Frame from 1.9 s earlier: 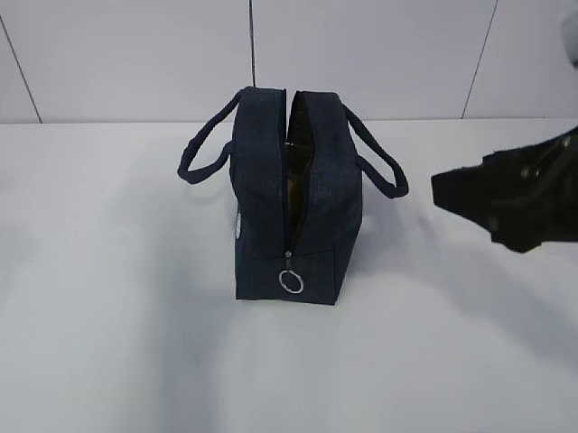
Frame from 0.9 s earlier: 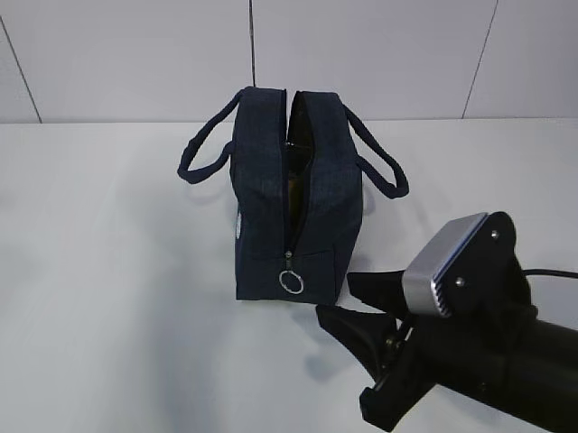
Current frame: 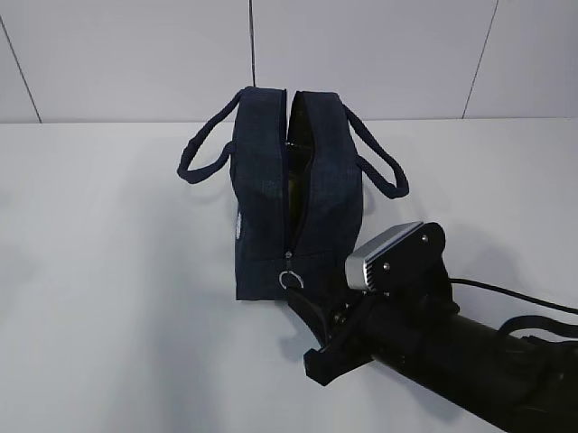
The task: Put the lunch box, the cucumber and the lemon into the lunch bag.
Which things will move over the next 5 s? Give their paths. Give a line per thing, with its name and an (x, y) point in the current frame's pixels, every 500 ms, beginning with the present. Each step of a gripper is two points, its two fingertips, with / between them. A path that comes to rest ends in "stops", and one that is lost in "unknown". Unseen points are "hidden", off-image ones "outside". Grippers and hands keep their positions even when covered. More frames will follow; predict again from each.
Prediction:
robot's right gripper: (295, 298)/(320, 281) (284, 301)/(309, 284) (279, 296)/(303, 280) (286, 291)/(311, 277) (283, 301)/(308, 287) (280, 301)/(305, 287) (278, 295)/(302, 281) (276, 300)/(301, 286) (277, 290)/(296, 279) (280, 292)/(295, 283) (287, 289)/(290, 287)

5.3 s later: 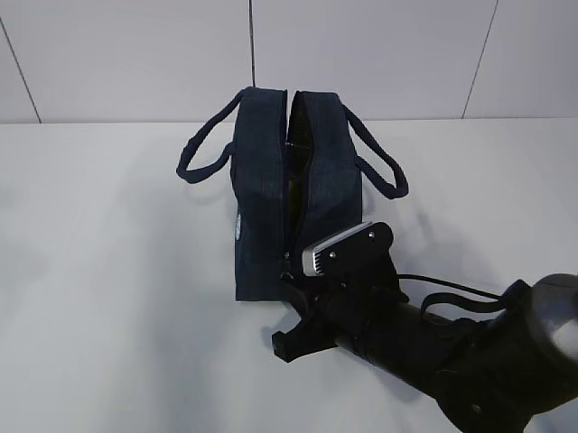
navy lunch bag: (294, 194) (294, 194) (294, 194) (295, 193) (296, 191) (295, 189) (288, 188) (281, 186) (280, 185) (278, 183) (276, 181)
robot's left gripper: outside outside outside outside outside outside (30, 200)/(52, 202) (143, 228)/(166, 237) (207, 226)/(231, 236) (228, 210)/(254, 218) (243, 225)/(252, 228)
robot's right gripper: (289, 289)/(289, 289) (288, 278)/(288, 278) (289, 264)/(289, 264) (290, 234)/(290, 234) (295, 207)/(295, 207) (297, 190)/(297, 190) (286, 158)/(286, 158) (276, 139)/(276, 139) (281, 129)/(281, 129) (273, 111)/(273, 111) (273, 111)/(273, 111)

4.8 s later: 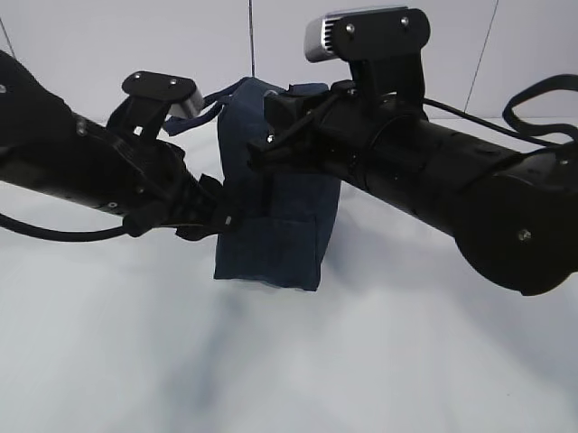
navy lunch bag: (276, 181) (275, 182) (271, 188) (267, 196) (266, 194) (268, 194) (277, 197) (282, 200) (278, 202) (271, 205) (266, 217)
robot's left gripper: (234, 219)/(258, 226) (249, 228)/(249, 229) (244, 249)/(244, 249) (236, 261)/(236, 261) (236, 262)/(236, 262) (237, 266)/(238, 266) (252, 230)/(275, 234) (228, 127)/(255, 120) (263, 142)/(286, 134) (273, 158)/(273, 158) (266, 180)/(266, 180)
robot's right gripper: (273, 111)/(273, 111) (274, 111)/(274, 111) (260, 82)/(260, 82) (272, 62)/(272, 62) (280, 55)/(280, 55) (288, 71)/(288, 71) (288, 63)/(288, 63) (288, 67)/(288, 67) (287, 69)/(287, 69) (287, 71)/(287, 71) (286, 80)/(286, 80)

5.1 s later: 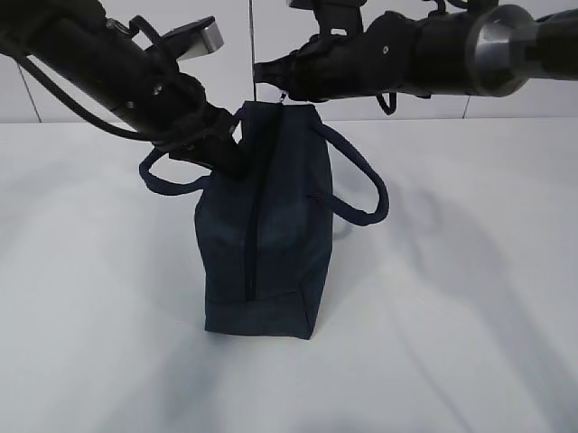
navy lunch bag: (266, 219) (249, 236) (241, 250) (238, 253) (240, 250) (241, 247) (239, 243) (235, 238) stops
robot's left gripper: (265, 184)/(266, 184) (250, 196)/(250, 196) (242, 207)/(242, 207) (234, 203)/(241, 205) (248, 129)/(269, 135) (273, 162)/(283, 164) (279, 156)/(280, 156) (277, 147)/(279, 147) (275, 150)/(277, 150) (271, 151)/(273, 151) (263, 151)/(275, 153)
robot's right gripper: (286, 84)/(286, 84) (286, 100)/(286, 100) (305, 129)/(305, 129) (311, 137)/(311, 137) (310, 125)/(310, 125) (308, 125)/(308, 125) (310, 131)/(310, 131) (310, 153)/(310, 153) (309, 156)/(309, 156) (308, 126)/(313, 126) (308, 82)/(335, 78)

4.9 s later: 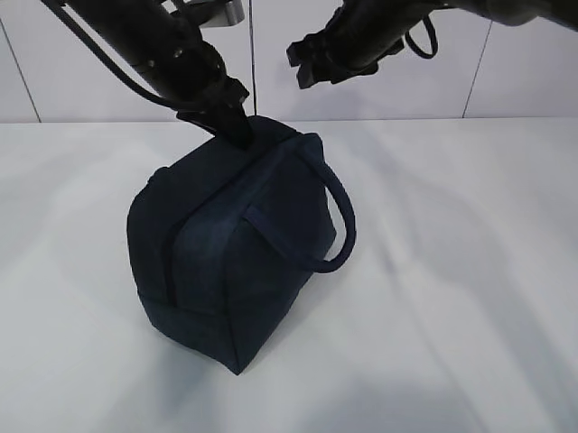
robot's left gripper: (266, 150)/(274, 151) (235, 149)/(258, 152) (199, 128)/(230, 134) (123, 58)/(161, 66) outside outside outside stops
robot's right gripper: (304, 83)/(330, 79) (326, 81)/(354, 75) (333, 3)/(366, 2) outside (500, 57)/(542, 54) outside outside stops

